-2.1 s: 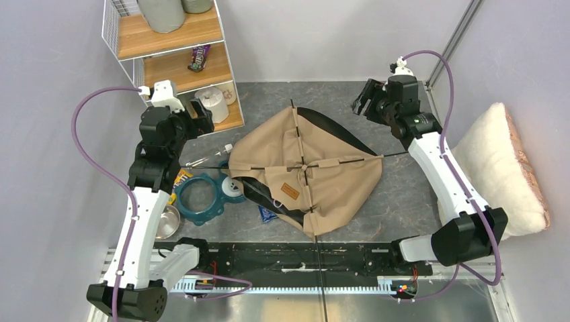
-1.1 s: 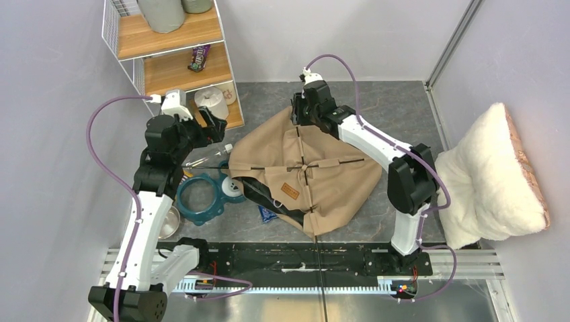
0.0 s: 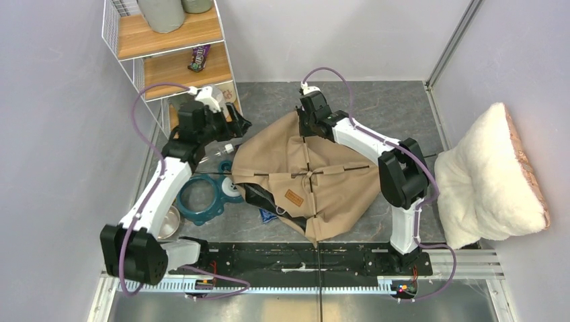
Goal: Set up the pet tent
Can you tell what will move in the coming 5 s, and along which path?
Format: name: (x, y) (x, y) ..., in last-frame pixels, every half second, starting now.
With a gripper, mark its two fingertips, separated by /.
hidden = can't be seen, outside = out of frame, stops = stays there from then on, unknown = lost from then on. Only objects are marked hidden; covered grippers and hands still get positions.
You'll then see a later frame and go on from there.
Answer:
robot's left gripper: (232, 127)/(250, 124) (267, 131)/(281, 130) (281, 139)/(290, 139) (279, 150)/(283, 150) (279, 151)/(282, 151) stops
robot's right gripper: (302, 131)/(302, 131) (304, 151)/(304, 151) (303, 154)/(303, 154) (300, 149)/(300, 149) (298, 143)/(298, 143) (301, 143)/(301, 143) (304, 147)/(304, 147) (303, 144)/(303, 144) (302, 144)/(302, 144) (301, 141)/(301, 141) (300, 139)/(300, 139)

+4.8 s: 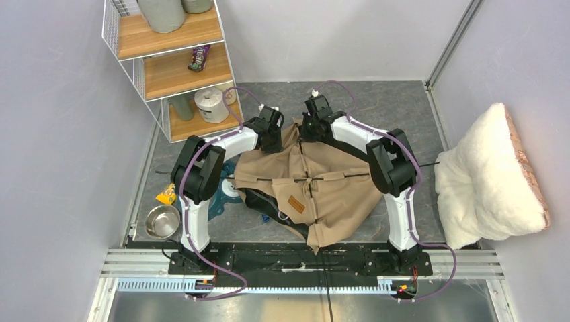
robot's right gripper: (301, 140)/(301, 140) (299, 138)/(305, 140) (302, 143)/(310, 145) (302, 147)/(303, 147) (302, 146)/(302, 146) (301, 144)/(301, 144) (300, 145)/(302, 145) (304, 150)/(305, 150) (304, 149)/(304, 149) (301, 145)/(301, 145) (302, 147)/(306, 148)

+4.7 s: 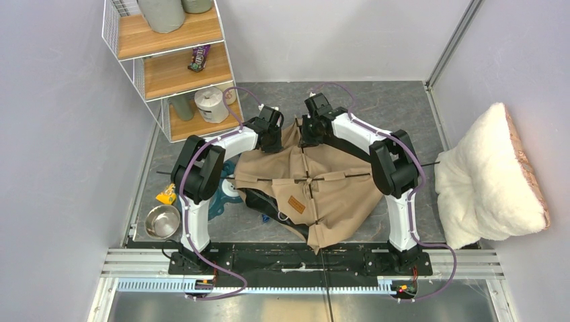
tan pet tent with black poles: (309, 181) (309, 181) (309, 181) (309, 181) (309, 181) (309, 181) (309, 181) (309, 181) (309, 181) (309, 180) (310, 169)
robot's left gripper: (279, 151)/(279, 151) (279, 151)/(279, 151) (279, 151)/(279, 151) (279, 151)/(279, 151) (279, 151)/(279, 151) (278, 151)/(278, 151) (274, 149)/(279, 149) (269, 135)/(283, 134) (263, 128)/(280, 127) (258, 128)/(275, 126) (254, 122)/(271, 120)
robot's right gripper: (300, 145)/(303, 146) (304, 148)/(306, 148) (304, 148)/(304, 148) (303, 145)/(303, 145) (303, 147)/(303, 147) (302, 144)/(306, 144) (311, 148)/(323, 150) (312, 208)/(322, 205) (312, 219)/(318, 218) (317, 216)/(317, 216) (319, 193)/(319, 193)

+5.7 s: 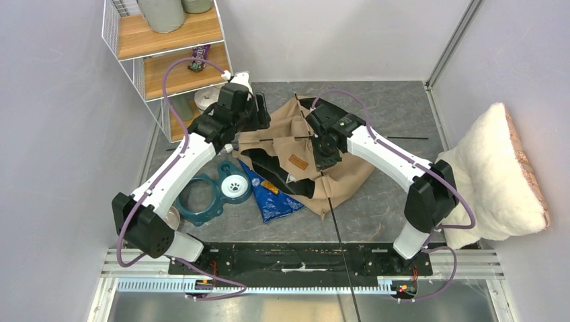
tan pet tent with black poles: (311, 153) (318, 145) (325, 138) (327, 132) (327, 132) (327, 132) (328, 126) (329, 111) (331, 97) (329, 90) (326, 84)
robot's left gripper: (251, 120)/(269, 118) (254, 114)/(272, 112) (257, 110)/(275, 108) (258, 111)/(276, 109) (260, 112)/(278, 110) (256, 109)/(279, 107) (257, 108)/(278, 107) (260, 107)/(281, 106) (268, 105)/(287, 105) (286, 131)/(299, 136) (310, 144)/(318, 150)
robot's right gripper: (320, 169)/(320, 169) (329, 162)/(329, 162) (335, 154)/(335, 154) (326, 152)/(341, 153) (332, 198)/(350, 198) (338, 222)/(341, 222) (338, 214)/(338, 214) (337, 191)/(337, 191) (330, 158)/(330, 158) (318, 135)/(318, 135) (307, 125)/(307, 125)

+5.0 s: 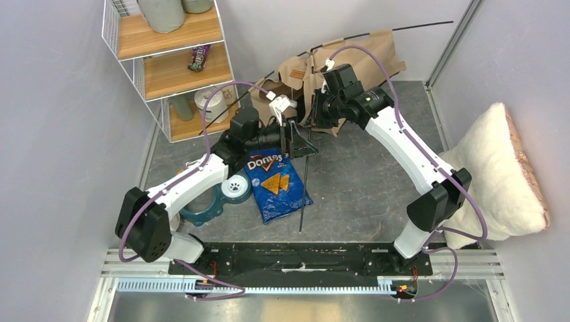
tan pet tent with black poles: (326, 84) (326, 79) (329, 71) (328, 66) (328, 65) (329, 67) stops
robot's left gripper: (310, 144)/(318, 150) (314, 143)/(314, 143) (318, 129)/(318, 129) (324, 115)/(324, 115) (325, 115)/(325, 115) (308, 107)/(323, 103) (285, 114)/(300, 110) (314, 127)/(327, 130) (343, 120)/(359, 129) (348, 101)/(371, 108) (341, 91)/(361, 94)
robot's right gripper: (307, 125)/(307, 125) (304, 119)/(308, 120) (324, 125)/(344, 127) (314, 165)/(326, 163) (318, 168)/(318, 168) (319, 168)/(319, 168) (317, 160)/(317, 160) (309, 138)/(309, 138) (303, 133)/(303, 133) stops

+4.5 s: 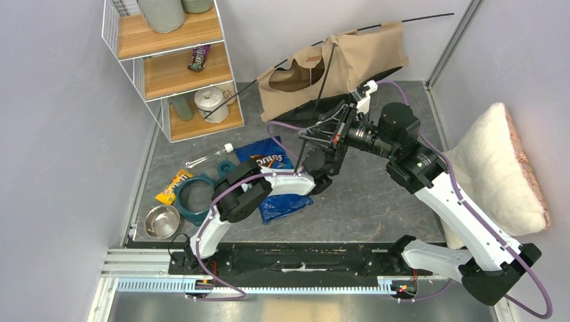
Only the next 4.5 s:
tan pet tent with black poles: (330, 72) (328, 71) (328, 70) (330, 71) (331, 77) (329, 83) stops
robot's left gripper: (346, 100)/(370, 106) (341, 90)/(360, 93) (342, 84)/(358, 86) (351, 89)/(352, 89) (344, 98)/(344, 98) (337, 111)/(337, 111) (334, 131)/(334, 131) (323, 143)/(323, 143) (313, 154)/(313, 154) (309, 158)/(309, 158)
robot's right gripper: (300, 134)/(300, 134) (299, 134)/(299, 134) (297, 135)/(297, 135) (297, 135)/(297, 135) (302, 140)/(302, 140) (310, 153)/(310, 153) (319, 172)/(319, 172) (317, 156)/(317, 156) (317, 142)/(317, 142) (311, 138)/(311, 138)

